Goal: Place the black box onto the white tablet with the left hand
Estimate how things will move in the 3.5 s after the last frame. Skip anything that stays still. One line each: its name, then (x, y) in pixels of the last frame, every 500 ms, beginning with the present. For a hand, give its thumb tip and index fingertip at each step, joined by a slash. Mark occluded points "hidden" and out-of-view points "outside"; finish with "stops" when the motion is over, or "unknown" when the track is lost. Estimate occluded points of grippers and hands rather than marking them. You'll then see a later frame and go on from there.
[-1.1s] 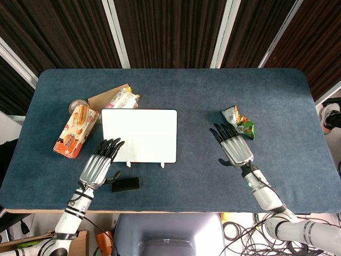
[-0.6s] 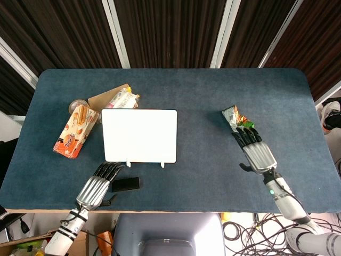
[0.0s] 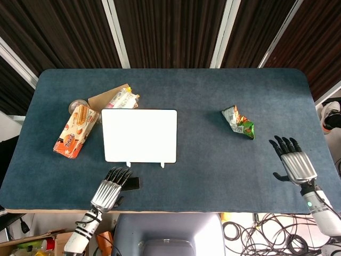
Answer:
black box: (126, 185) (126, 185) (126, 179) (127, 164) (134, 142) stops
left robot hand: (123, 197)/(132, 172) (122, 193)/(129, 177) (122, 187)/(128, 170) (123, 172)/(127, 156) (131, 149)/(134, 134) (133, 147)/(137, 132) (132, 148)/(137, 125) (121, 166)/(126, 140)
right robot hand: (274, 173)/(270, 140) (278, 175)/(274, 142) (280, 176)/(277, 144) (283, 177)/(281, 145) (285, 177)/(284, 144) (286, 177)/(284, 144) (284, 177)/(283, 144) (288, 181)/(289, 147)

